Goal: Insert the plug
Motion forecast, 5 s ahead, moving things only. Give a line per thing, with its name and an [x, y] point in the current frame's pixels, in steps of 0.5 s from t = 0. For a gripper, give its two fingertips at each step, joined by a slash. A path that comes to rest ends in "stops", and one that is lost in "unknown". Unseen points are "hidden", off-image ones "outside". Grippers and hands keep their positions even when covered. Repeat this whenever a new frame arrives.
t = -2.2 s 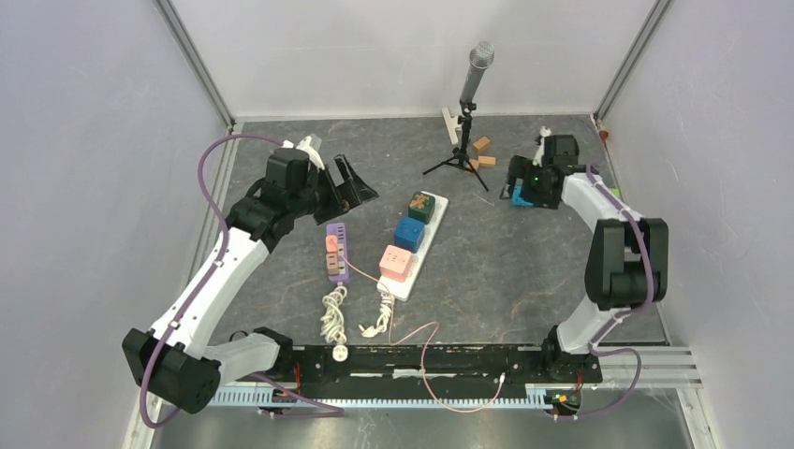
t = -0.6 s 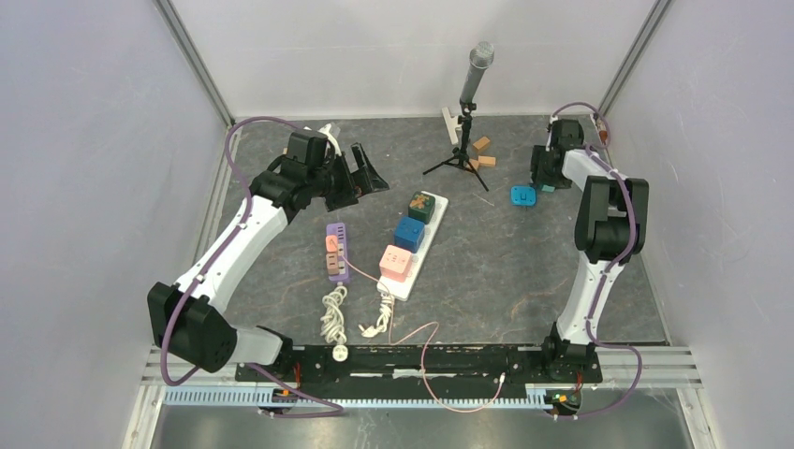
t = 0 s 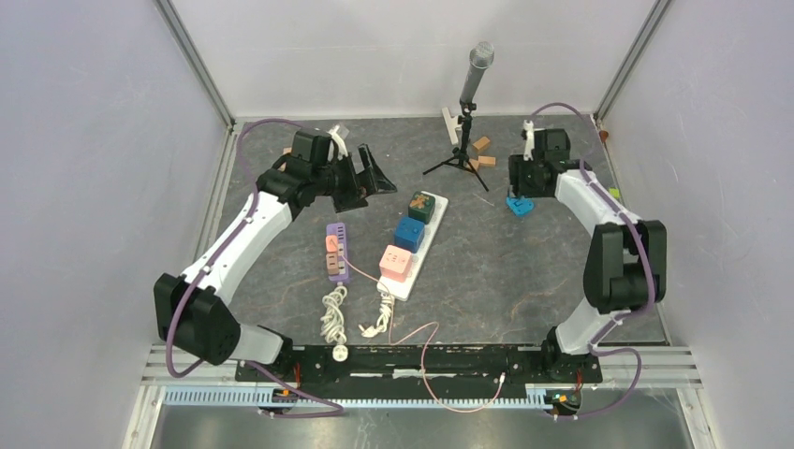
teal plug: hidden hidden [431, 221] [428, 212] [424, 199] [404, 198] [390, 223] [373, 222] [373, 222] [377, 219] [389, 208]
robot's left gripper: [369, 202]/[395, 189] [402, 221]/[421, 202] [431, 229]/[445, 214] [437, 228]/[441, 224] [421, 214]/[426, 211] [402, 208]/[403, 208] [401, 208]/[402, 209] [370, 207]/[398, 210] [363, 208]/[390, 206] [367, 219]/[382, 219] [376, 208]/[390, 206]
robot's right gripper: [511, 194]/[533, 192] [463, 213]/[481, 204] [435, 232]/[450, 219] [434, 230]/[449, 217] [432, 219]/[457, 199] [429, 196]/[448, 181] [428, 202]/[443, 187] [437, 222]/[458, 209] [442, 230]/[464, 218] [443, 233]/[466, 221] [443, 221]/[466, 209]

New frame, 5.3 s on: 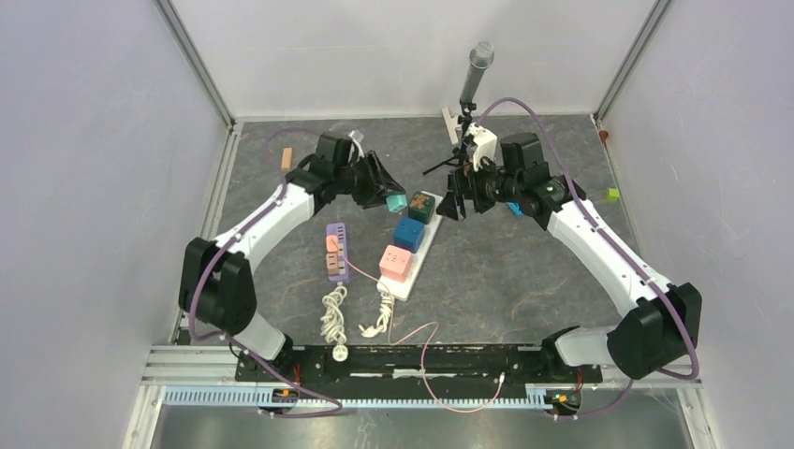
teal plug: [396, 202] [409, 200] [414, 195] [411, 192] [425, 198] [438, 220] [439, 250] [431, 226] [435, 210] [435, 216] [434, 224]
small white bundled cord: [380, 315] [380, 315] [380, 315] [380, 315] [380, 315] [380, 315] [381, 315] [439, 313] [448, 313] stops
thin pink cable: [424, 344] [424, 344] [424, 344] [424, 344] [424, 344] [424, 344] [424, 344] [445, 334] stops
robot's left gripper: [393, 199]/[404, 191] [412, 204]/[413, 188] [415, 200]/[411, 183] [413, 197]/[409, 180] [407, 217]/[406, 182] [368, 235]/[396, 218] [383, 264]/[409, 249] [408, 271]/[432, 255] [383, 241]/[413, 231] [350, 224]/[383, 216] [344, 229]/[377, 222]
robot's right gripper: [438, 210]/[462, 195] [423, 199]/[449, 182] [410, 199]/[429, 186] [410, 198]/[417, 193] [416, 198]/[424, 194] [453, 241]/[461, 239] [438, 255]/[445, 254] [428, 226]/[435, 226] [439, 212]/[446, 209] [424, 243]/[431, 238] [423, 249]/[430, 243]

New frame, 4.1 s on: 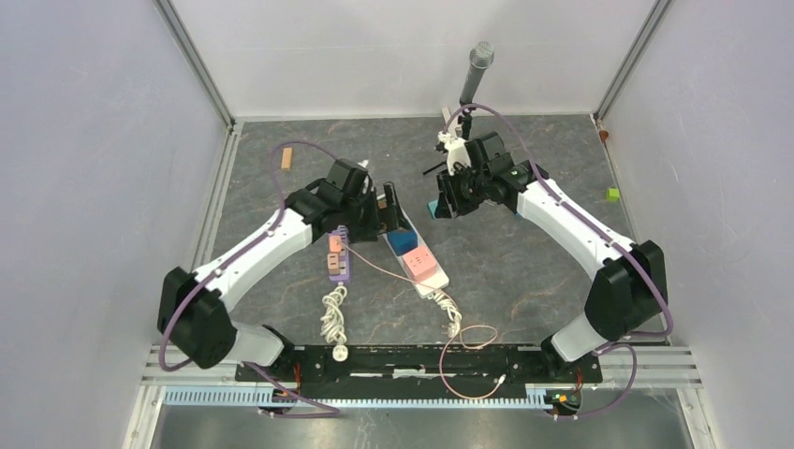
teal plug: [435, 208] [434, 217] [434, 225] [440, 226] [440, 228] [440, 231] [440, 232] [439, 232] [438, 232] [440, 235] [448, 256]
robot's left gripper: [378, 237]/[408, 228] [348, 225]/[381, 217] [344, 229]/[377, 222] [339, 233]/[366, 223] [322, 235]/[348, 226] [327, 240]/[351, 235] [330, 242]/[342, 241] [331, 241]/[340, 240] [329, 242]/[338, 241] [329, 245]/[338, 243] [317, 232]/[345, 227]
robot's right gripper: [437, 214]/[444, 211] [423, 245]/[430, 240] [424, 248]/[431, 242] [442, 233]/[449, 228] [443, 239]/[450, 235] [442, 238]/[449, 234] [442, 240]/[449, 236] [442, 239]/[449, 235] [441, 239]/[448, 235] [440, 239]/[447, 235] [452, 265]/[459, 261]

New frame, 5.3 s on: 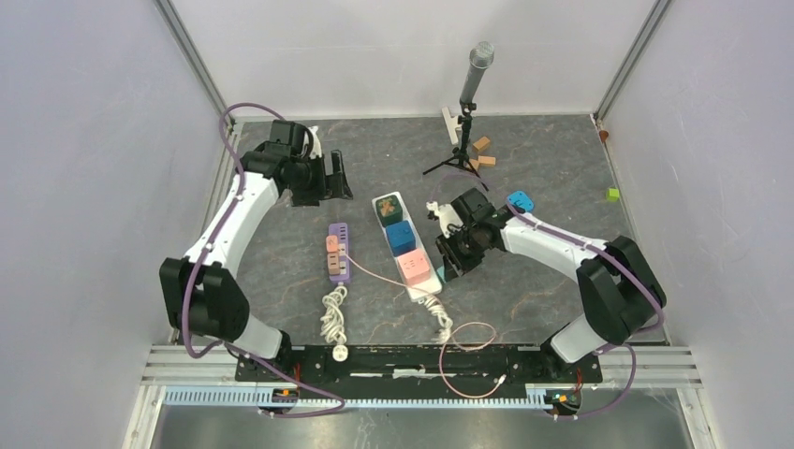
teal plug: [444, 272] [429, 252] [431, 254] [435, 272] [424, 284] [414, 287] stops
small white bundled cord: [438, 318] [407, 325] [395, 329] [395, 329] [395, 329] [391, 329] [382, 328] [373, 328] stops
robot's left gripper: [321, 203]/[351, 196] [350, 194]/[371, 190] [379, 215]/[392, 220] [381, 237]/[400, 240] [373, 249]/[395, 249] [369, 256]/[392, 255] [366, 260]/[390, 259] [366, 260]/[389, 259] [367, 265]/[385, 264] stops
robot's right gripper: [446, 279]/[452, 274] [426, 278]/[431, 272] [437, 260]/[443, 252] [439, 288]/[443, 279] [425, 294]/[427, 285] [417, 292]/[418, 282] [427, 287]/[429, 278] [413, 289]/[415, 279] stops

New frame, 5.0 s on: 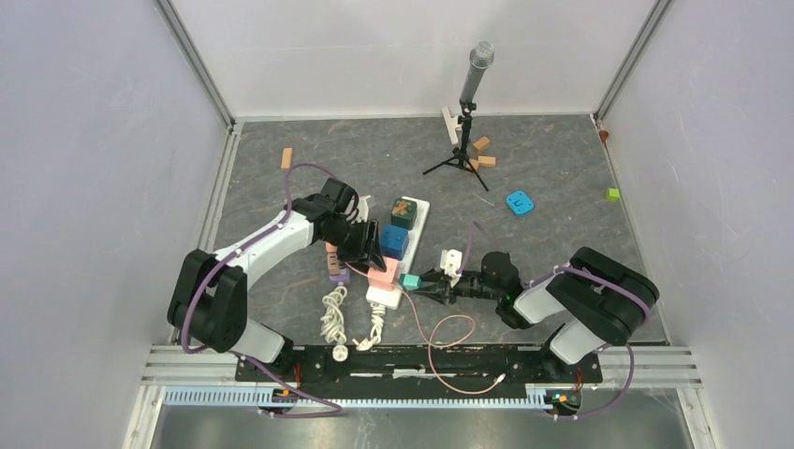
teal plug: [411, 283] [411, 283] [410, 283] [409, 283] [407, 283] [402, 282] [397, 280] [393, 277] [388, 273] [383, 269] [382, 266]
purple power strip: [339, 253] [339, 253] [339, 253] [339, 253] [339, 253] [339, 253] [339, 253] [338, 252] [336, 248] [333, 243] [333, 238]
white coiled cord with round plug: [334, 321] [334, 321] [334, 321] [334, 321] [334, 321] [334, 321] [334, 321] [333, 320] [326, 314] [320, 307] [318, 301]
small white bundled cord: [371, 327] [371, 327] [371, 327] [370, 327] [369, 327] [365, 326] [360, 322] [355, 319] [349, 310] [343, 302] [343, 295]
robot's left gripper: [370, 271]/[384, 269] [370, 271]/[384, 269] [371, 271]/[384, 270] [371, 271]/[383, 270] [370, 270]/[381, 269] [368, 269]/[380, 268] [365, 264]/[377, 264] [363, 261]/[375, 260] [362, 256]/[374, 255] [363, 245]/[374, 245] [364, 240]/[376, 241]
robot's right gripper: [412, 289]/[413, 280] [412, 291]/[413, 281] [410, 290]/[412, 281] [409, 290]/[411, 281] [406, 292]/[407, 283] [400, 290]/[402, 281] [395, 288]/[397, 279] [391, 285]/[394, 277] [388, 283]/[391, 275] [383, 277]/[387, 270] [383, 274]/[387, 267]

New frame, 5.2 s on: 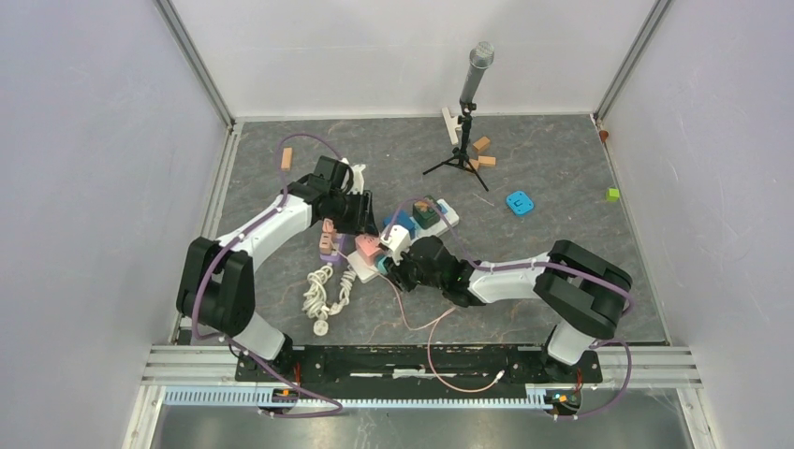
teal plug: [383, 264] [393, 257] hidden hidden hidden [430, 265] stops
white power strip with coloured cubes: [402, 237] [414, 230] [422, 227] [421, 229] stops
small white bundled cord: [344, 293] [351, 282] [352, 275] [364, 284] [376, 293] [387, 301] [395, 304] stops
robot's left gripper: [367, 239]/[378, 239] [379, 230]/[390, 230] [386, 225]/[395, 225] [388, 221]/[397, 220] [397, 229]/[405, 228] [400, 241]/[407, 240] [390, 247]/[413, 243] [372, 222]/[398, 222] [362, 225]/[384, 218] [367, 234]/[384, 226] [382, 251]/[400, 244]
robot's right gripper: [386, 272]/[391, 264] [398, 263]/[404, 256] [400, 260]/[407, 254] [398, 257]/[406, 251] [406, 250]/[433, 235] [418, 225]/[450, 213] [443, 229]/[474, 224] [447, 232]/[477, 229] [432, 230]/[454, 230] [429, 232]/[453, 229] [438, 257]/[457, 258]

